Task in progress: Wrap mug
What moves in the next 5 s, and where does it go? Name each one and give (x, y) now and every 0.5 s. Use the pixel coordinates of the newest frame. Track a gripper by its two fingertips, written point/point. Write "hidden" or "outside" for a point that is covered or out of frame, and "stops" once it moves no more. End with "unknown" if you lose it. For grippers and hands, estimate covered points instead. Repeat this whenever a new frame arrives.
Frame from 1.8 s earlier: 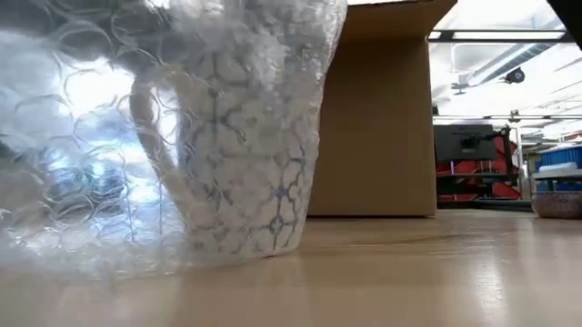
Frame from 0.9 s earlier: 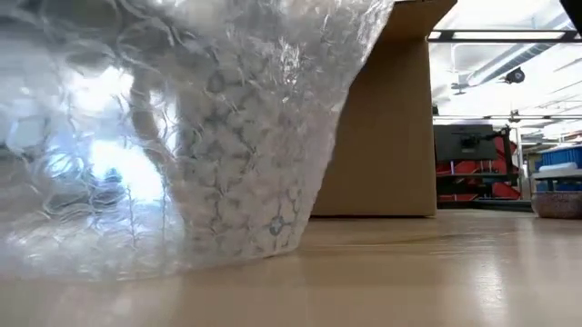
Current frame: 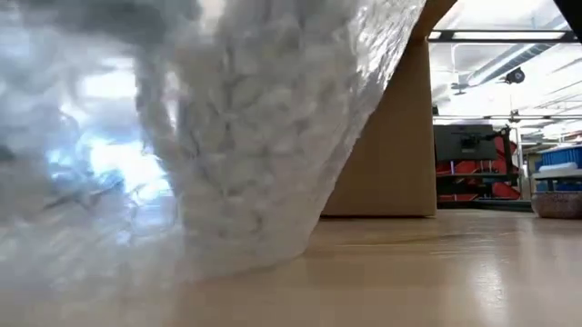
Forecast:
white mug with blue pattern: (244, 147) (250, 148) (260, 149) (262, 150) (265, 152) (266, 153) (267, 154) stops
clear bubble wrap sheet: (189, 127) (184, 132) (232, 125) (232, 125) (231, 125) (220, 125) (209, 125) (210, 125) (210, 125) (214, 125) (221, 125)
left gripper: (195, 55)/(188, 44) (206, 51)/(198, 40) (232, 56)/(225, 45) (234, 56)/(226, 45) (227, 73)/(220, 60) (219, 84)/(214, 72) (211, 96)/(207, 84) (211, 96)/(207, 84) (211, 96)/(207, 84) (211, 91)/(207, 79) (210, 83)/(205, 71)

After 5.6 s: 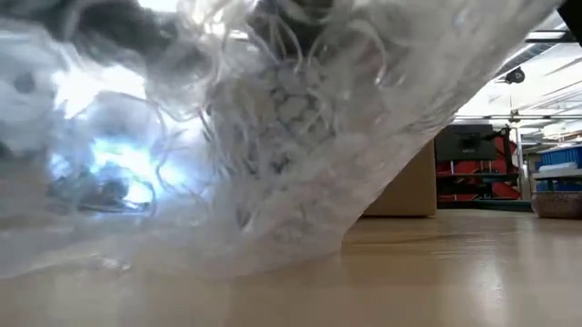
white mug with blue pattern: (275, 156) (275, 156) (302, 156) (320, 156) (320, 156) (333, 158) (342, 159) (344, 159) (346, 158) (353, 158) (358, 158)
clear bubble wrap sheet: (229, 125) (230, 125) (248, 128) (260, 129) (260, 129) (268, 133) (273, 136) (276, 140) (280, 145) (284, 149) (286, 150)
right gripper: (275, 69)/(293, 69) (275, 70)/(293, 70) (287, 74)/(305, 74) (294, 74)/(312, 74) (293, 74)/(311, 74) (310, 81)/(328, 81) (324, 85)/(342, 85) (323, 86)/(342, 86) (320, 88)/(338, 88) (330, 91)/(348, 91) (342, 93)/(360, 93)

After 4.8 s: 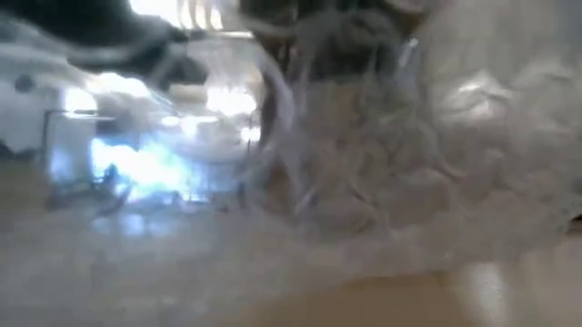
white mug with blue pattern: (358, 158) (358, 158) (290, 161) (229, 164) (205, 167) stops
clear bubble wrap sheet: (286, 150) (286, 150) (274, 137) (264, 127) (266, 126) (267, 127) (267, 127) (269, 128) (270, 130) stops
left gripper: (208, 79)/(205, 70) (208, 79)/(205, 70) (168, 106)/(163, 95) (140, 125)/(133, 113) (153, 120)/(147, 107) (145, 125)/(140, 113) (145, 125)/(140, 113) (145, 149)/(140, 135) (154, 166)/(149, 151) (160, 170)/(155, 155) (125, 166)/(119, 151)
right gripper: (342, 93)/(360, 93) (342, 93)/(360, 93) (275, 106)/(291, 106) (217, 115)/(232, 115) (197, 105)/(213, 107) (200, 91)/(214, 91) (207, 91)/(220, 91) (215, 83)/(229, 80) (216, 93)/(231, 92) (216, 101)/(230, 98) (212, 58)/(227, 53)

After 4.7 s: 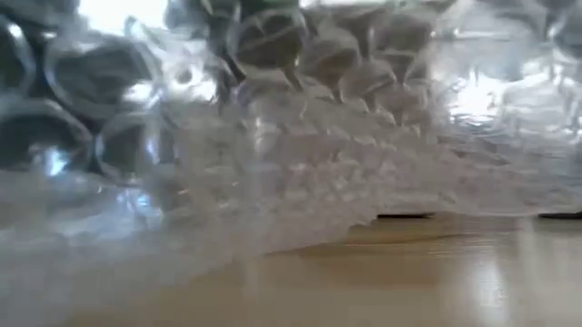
clear bubble wrap sheet: (275, 131) (275, 129) (275, 129) (275, 129) (271, 130) (261, 125) (287, 120) (290, 114) (284, 116) (284, 120) (287, 120)
left gripper: (160, 169)/(155, 154) (114, 165)/(107, 150) outside outside outside (59, 96)/(58, 73) (95, 110)/(99, 88) (113, 87)/(151, 53) (80, 73)/(126, 39) (33, 78)/(81, 36) (63, 85)/(95, 55)
right gripper: (216, 100)/(231, 96) (211, 44)/(226, 38) outside outside outside (147, 13)/(158, 16) outside (149, 36)/(164, 46) (151, 29)/(168, 41) (196, 56)/(219, 71) (223, 53)/(242, 65)

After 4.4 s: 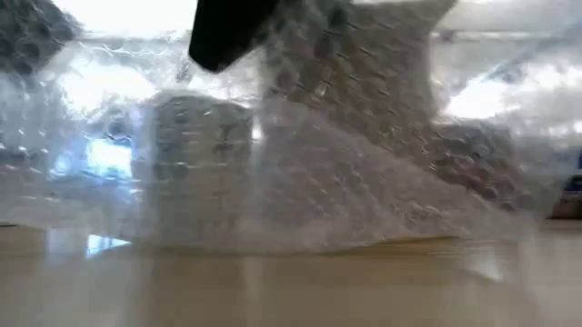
white mug with blue pattern: (202, 167) (202, 167) (202, 167) (202, 167) (206, 165) (206, 167) (205, 168) (205, 168) (206, 168) (209, 168) (214, 168)
clear bubble wrap sheet: (284, 120) (287, 120) (290, 120) (293, 120) (311, 122) (322, 123) (316, 116) (324, 118) (326, 118) (329, 123) (328, 130)
left gripper: (27, 76)/(78, 33) (57, 84)/(92, 51) (87, 91)/(107, 70) (116, 99)/(121, 89) (156, 55)/(160, 44) (178, 82)/(177, 65) (173, 95)/(176, 86) (175, 94)/(178, 87) (176, 94)/(180, 87) (189, 91)/(191, 86) (192, 92)/(195, 83)
right gripper: (191, 56)/(215, 73) (218, 54)/(237, 67) (245, 51)/(259, 61) (272, 49)/(282, 55) (267, 59)/(277, 64) (228, 47)/(249, 57) (190, 29)/(214, 41) (204, 9)/(226, 22) outside (197, 65)/(209, 67) (210, 89)/(222, 93)

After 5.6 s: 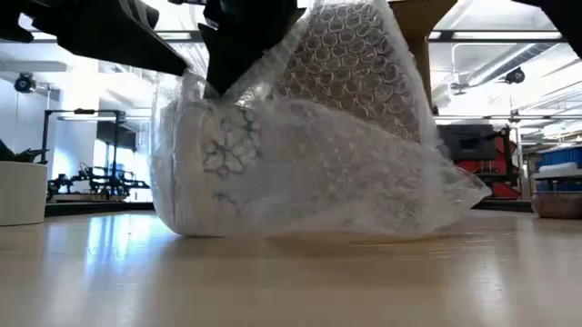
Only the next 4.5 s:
white mug with blue pattern: (220, 168) (236, 167) (247, 167) (253, 167) (253, 167) (266, 164) (278, 160) (291, 157) stops
clear bubble wrap sheet: (315, 142) (341, 145) (368, 136) (375, 127) (373, 126) (385, 131) (397, 136) (409, 141) (400, 141) (391, 142)
left gripper: (183, 76)/(188, 65) (198, 98)/(208, 84) (218, 93)/(224, 81) (224, 104)/(228, 97) (224, 104)/(228, 97) (221, 122)/(224, 113) (219, 141)/(219, 129) (216, 160)/(215, 145) (215, 144)/(215, 131) (213, 127)/(216, 116)
right gripper: (206, 96)/(218, 101) (226, 91)/(238, 96) (251, 87)/(263, 93) (240, 69)/(248, 74) (229, 87)/(238, 91) (242, 86)/(254, 89) (256, 85)/(270, 87) (269, 84)/(286, 85) (276, 78)/(293, 80) (284, 73)/(300, 74)

